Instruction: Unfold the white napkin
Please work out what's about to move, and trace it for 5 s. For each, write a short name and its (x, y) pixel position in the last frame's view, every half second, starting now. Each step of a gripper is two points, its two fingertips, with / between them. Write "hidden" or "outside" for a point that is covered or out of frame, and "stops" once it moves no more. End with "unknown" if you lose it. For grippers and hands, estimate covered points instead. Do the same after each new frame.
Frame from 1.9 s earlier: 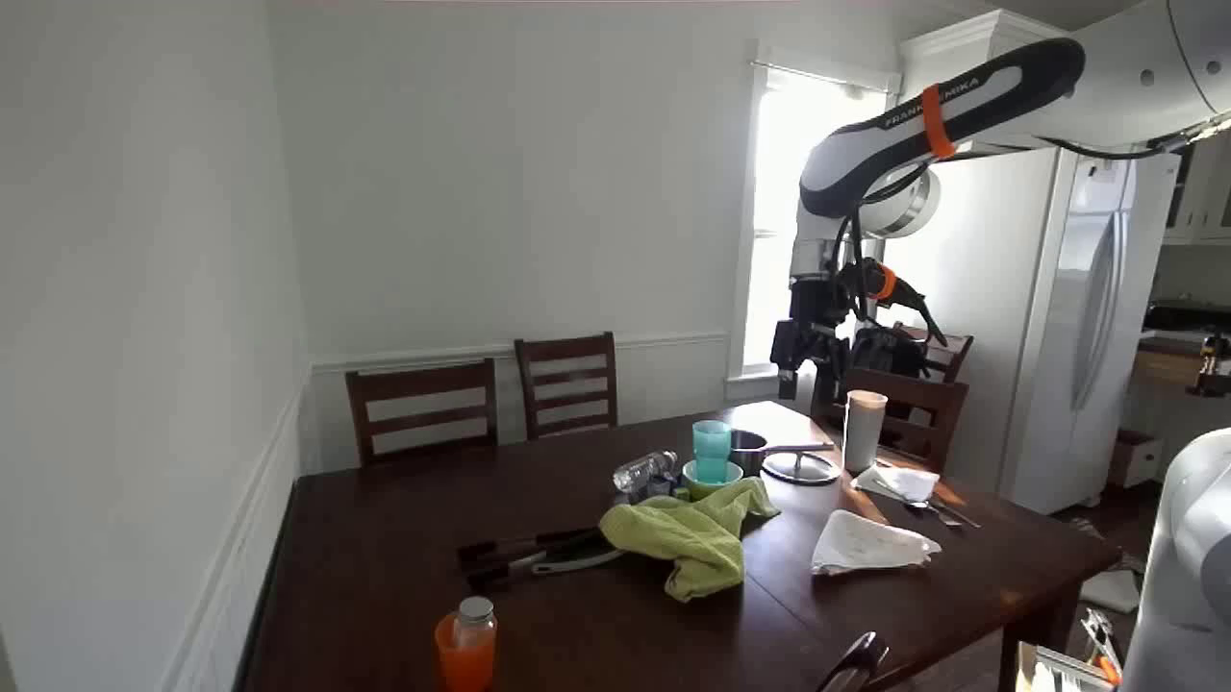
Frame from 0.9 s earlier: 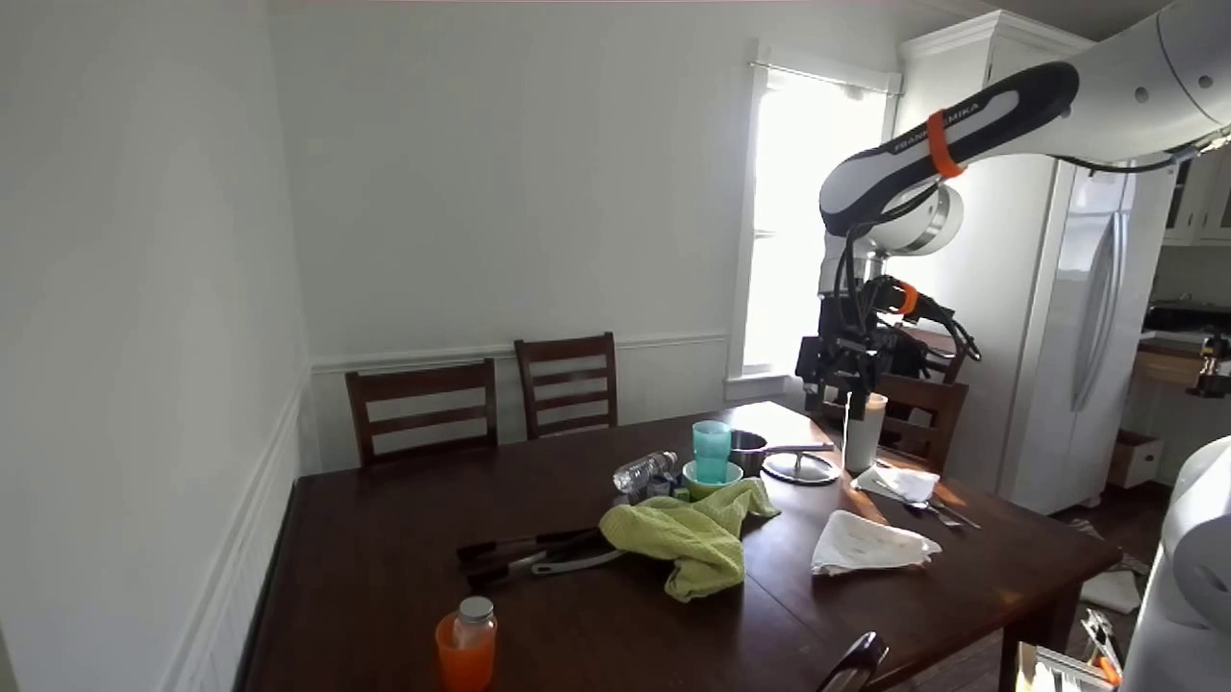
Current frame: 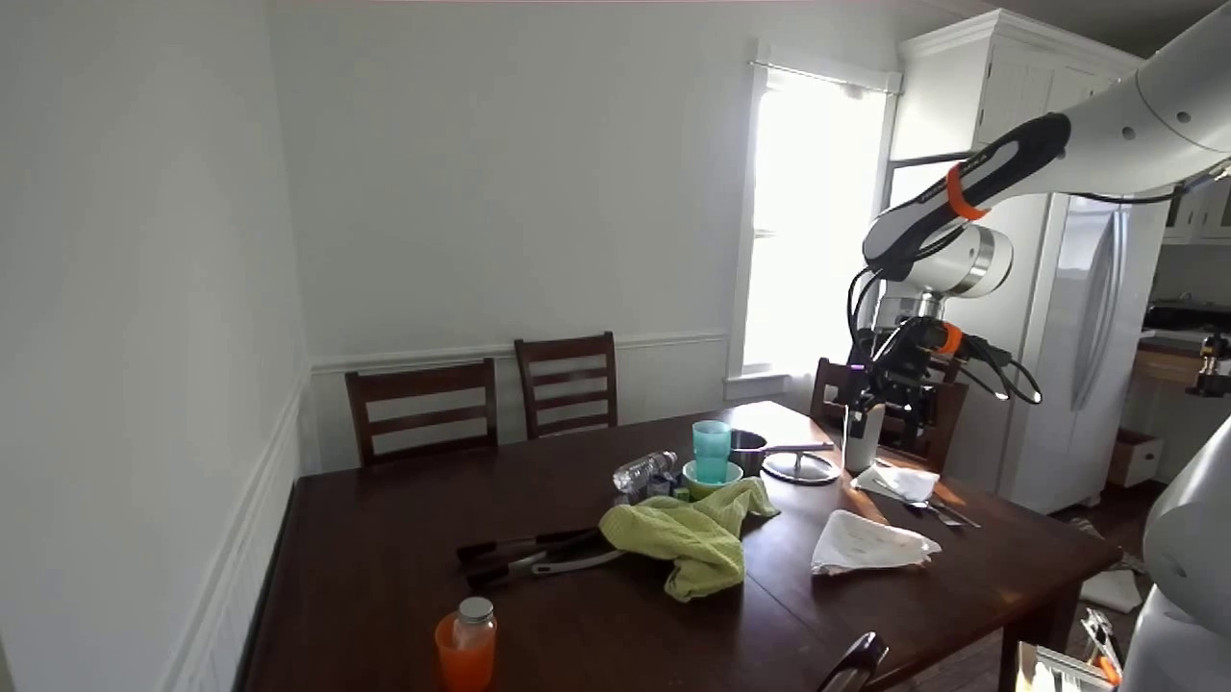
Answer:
gripper: (907, 450)/(860, 439) (924, 471)/(873, 460) (923, 490)/(874, 472) (920, 492)/(871, 474) (933, 503)/(887, 488) (929, 516)/(890, 504) (934, 536)/(896, 524) (930, 536)/(893, 524) (931, 542)/(894, 530) stops

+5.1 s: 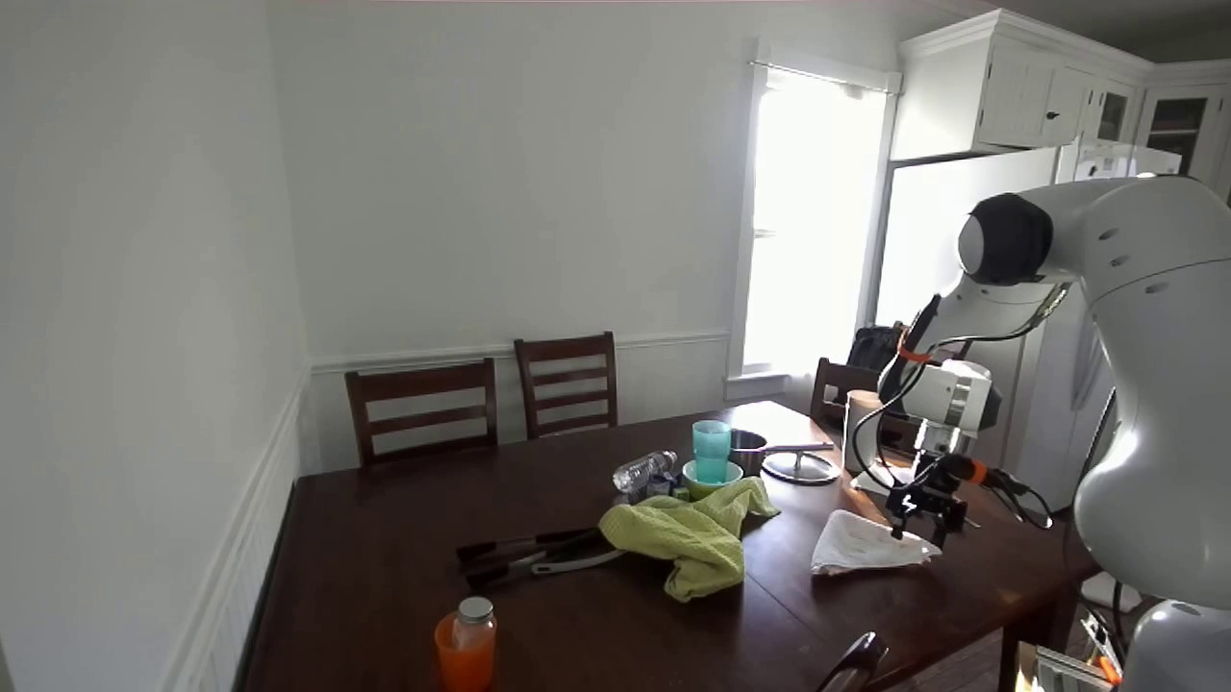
white napkin: (867, 544) (864, 544) (862, 544) (857, 537) (852, 531) (852, 530) (842, 527) (832, 525) (821, 527) (820, 526) (793, 521)
gripper: (937, 550)/(900, 540) (928, 556)/(911, 552) (920, 548)/(918, 547) (907, 534)/(905, 533) (877, 500)/(875, 499) (872, 498)/(870, 497) (837, 474)/(835, 473) (815, 463)/(813, 461) (800, 460)/(798, 458) (799, 460)/(797, 459) (766, 456)/(764, 454)

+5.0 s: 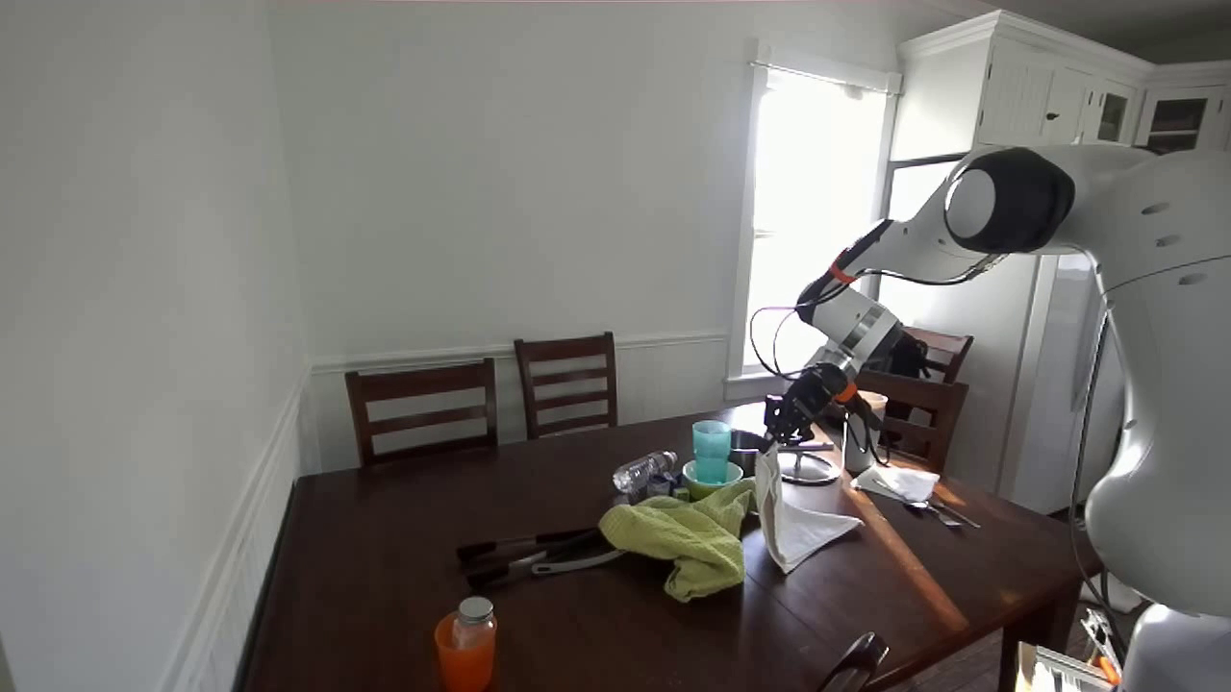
white napkin: (793, 521) (781, 522) (770, 524) (760, 525) (760, 525) (760, 525) (760, 525) (760, 525) (760, 525) (764, 527) (773, 527)
gripper: (766, 456)/(764, 454) (737, 454)/(733, 450) (759, 454)/(737, 438) (785, 452)/(752, 434) (801, 474)/(765, 462) (817, 494)/(781, 489) (814, 509)/(786, 507) (799, 516)/(792, 515) (804, 527)/(803, 527) (827, 530)/(827, 530) (831, 515)/(831, 515)

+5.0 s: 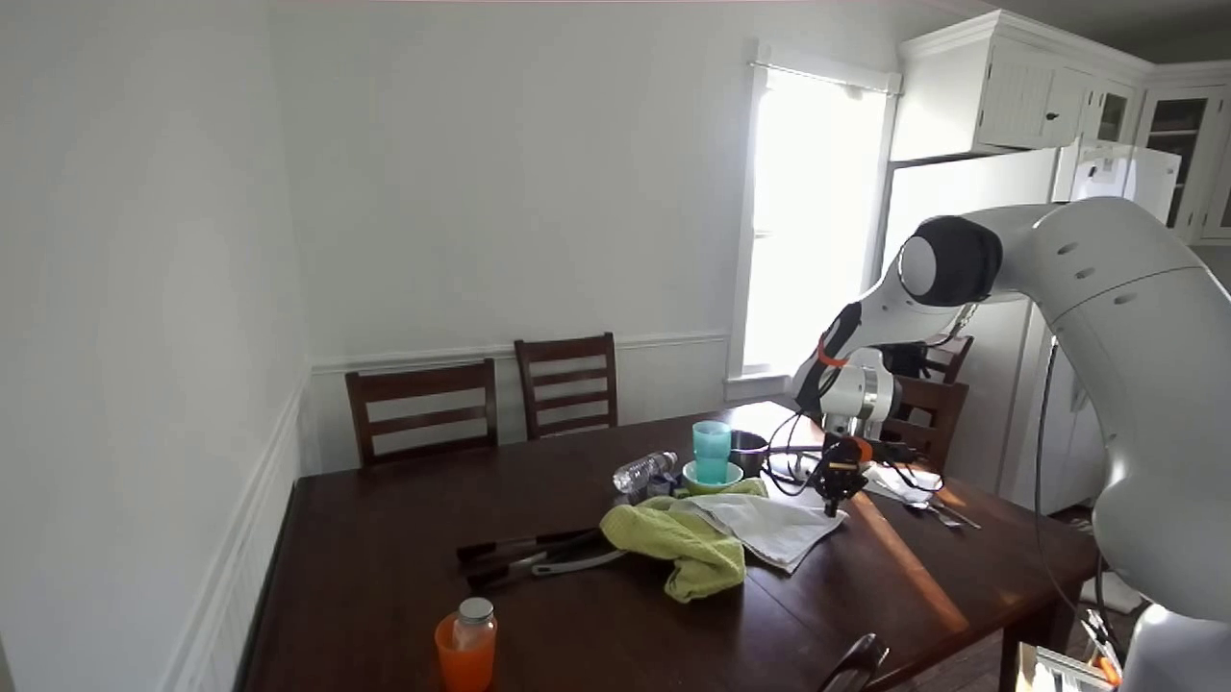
white napkin: (773, 527) (773, 527) (775, 527) (777, 528) (785, 529) (824, 534) (850, 540) stops
gripper: (831, 515)/(831, 515) (805, 507)/(805, 507) (807, 531)/(807, 531) (808, 531)/(807, 531) (819, 532)/(818, 532) (876, 540)/(876, 540) (896, 540)/(896, 540) (882, 524)/(870, 524) (890, 545)/(854, 544) (904, 554)/(860, 551) (901, 567)/(870, 565)

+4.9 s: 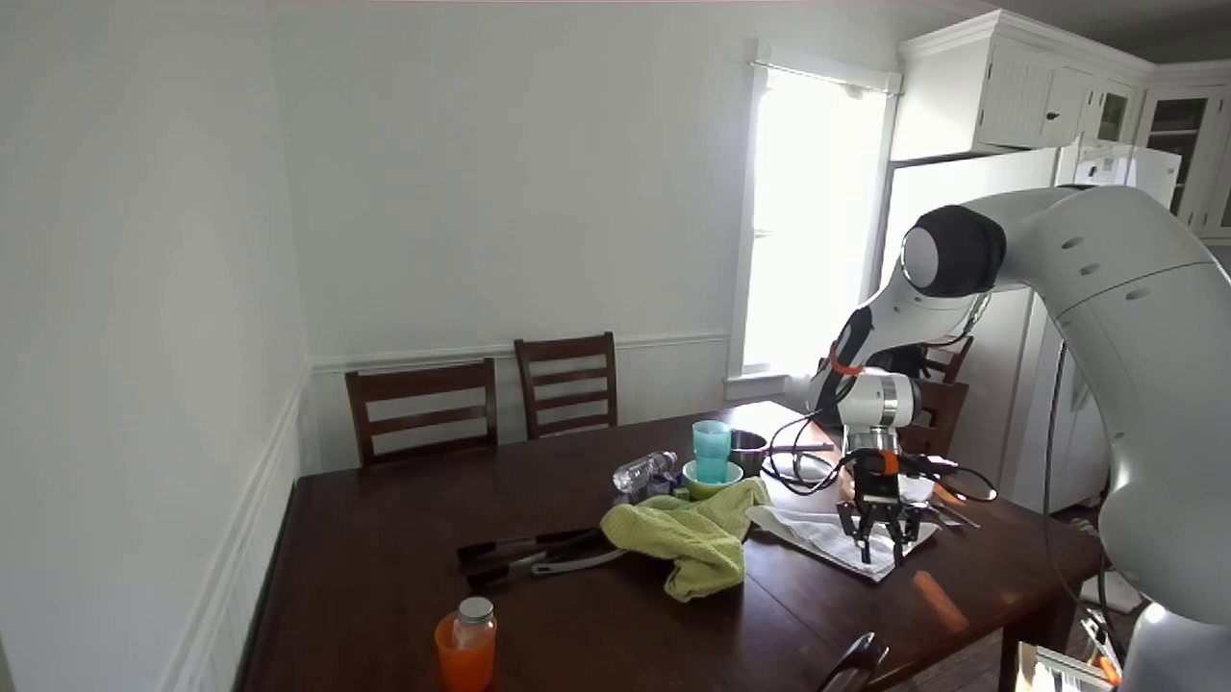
white napkin: (850, 540) (850, 540) (850, 540) (847, 539) (843, 536) (841, 534) (841, 533) (841, 532) (840, 531) (837, 526) (835, 519)
gripper: (901, 566)/(870, 564) (890, 573)/(862, 569) (877, 572)/(864, 570) (871, 570)/(868, 569) (865, 553)/(863, 552) (856, 527)/(854, 527) (843, 504)/(841, 504) (842, 505)/(840, 505) (841, 505)/(839, 504) (830, 488)/(828, 487) (822, 469)/(820, 469)

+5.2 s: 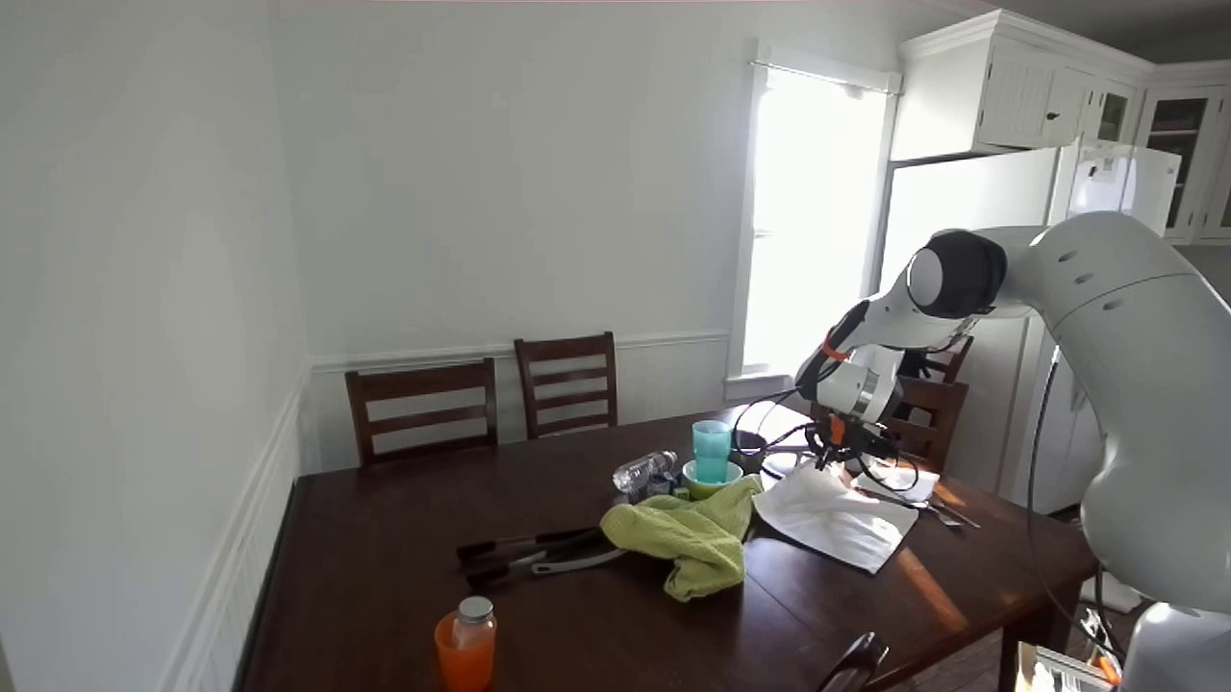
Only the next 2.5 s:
gripper: (821, 468)/(819, 468) (819, 465)/(811, 461) (829, 438)/(805, 423) (848, 436)/(815, 415) (862, 449)/(826, 429) (868, 443)/(829, 426)

